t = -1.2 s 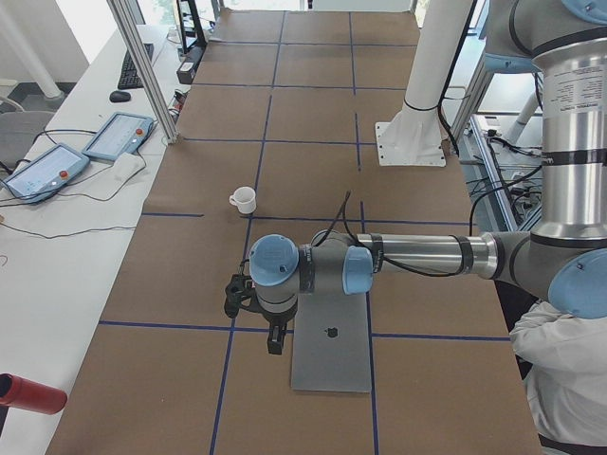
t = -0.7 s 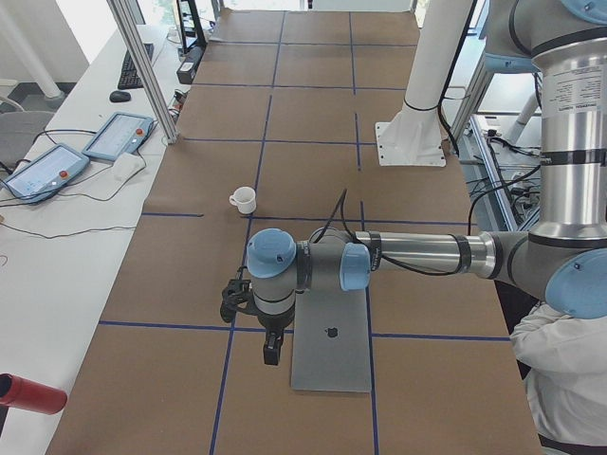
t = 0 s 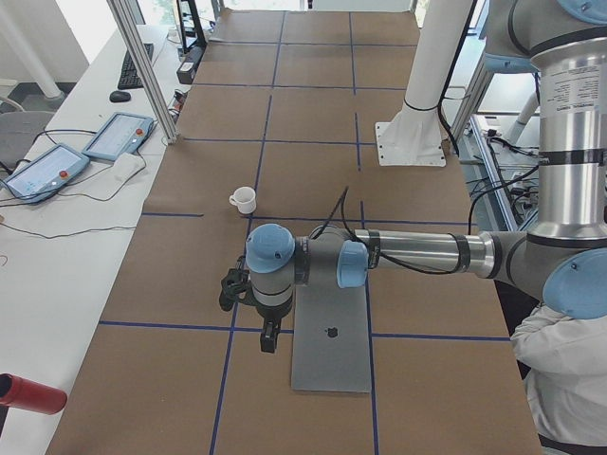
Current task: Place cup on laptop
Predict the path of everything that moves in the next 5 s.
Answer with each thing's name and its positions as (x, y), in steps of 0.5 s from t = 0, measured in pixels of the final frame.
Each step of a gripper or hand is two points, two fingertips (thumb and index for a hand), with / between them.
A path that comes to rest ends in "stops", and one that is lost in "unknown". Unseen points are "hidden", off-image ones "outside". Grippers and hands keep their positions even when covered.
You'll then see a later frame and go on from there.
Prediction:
white cup: (244, 200) (244, 200) (244, 200) (244, 200) (243, 199) (242, 197) (235, 197) (238, 214) (269, 256) (298, 296) (318, 327)
black robot gripper: (267, 352)/(270, 333) (251, 303)/(253, 288) (234, 255)/(236, 243) (217, 207)/(219, 198) (221, 205)/(223, 198) (226, 203)/(227, 199) (221, 204)/(222, 200) (223, 223)/(224, 219) (252, 265)/(253, 260) (279, 307)/(280, 301) (298, 341)/(299, 335)
human hand on the left: outside outside outside (598, 262)/(600, 255) (575, 265)/(575, 259) (553, 268)/(550, 263) (543, 270)/(536, 267) (544, 271)/(536, 269) outside outside outside

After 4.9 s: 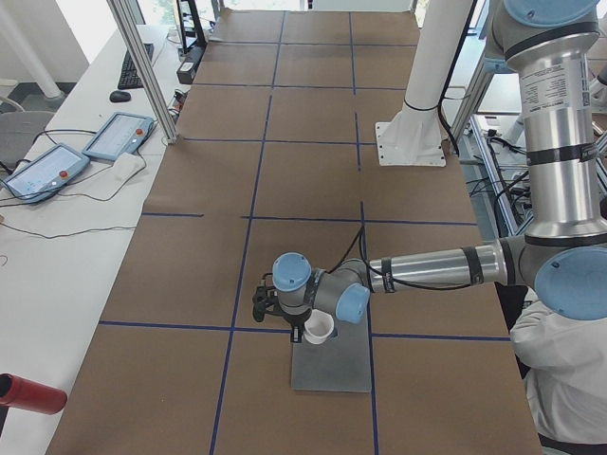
white cup: (318, 327) (324, 328) (331, 330) stops
black robot gripper: (298, 341)/(299, 335) (304, 343)/(305, 335) (311, 344)/(312, 335) (312, 345)/(313, 334) (311, 347)/(313, 331) (300, 342)/(302, 326) (297, 344)/(300, 327) stops

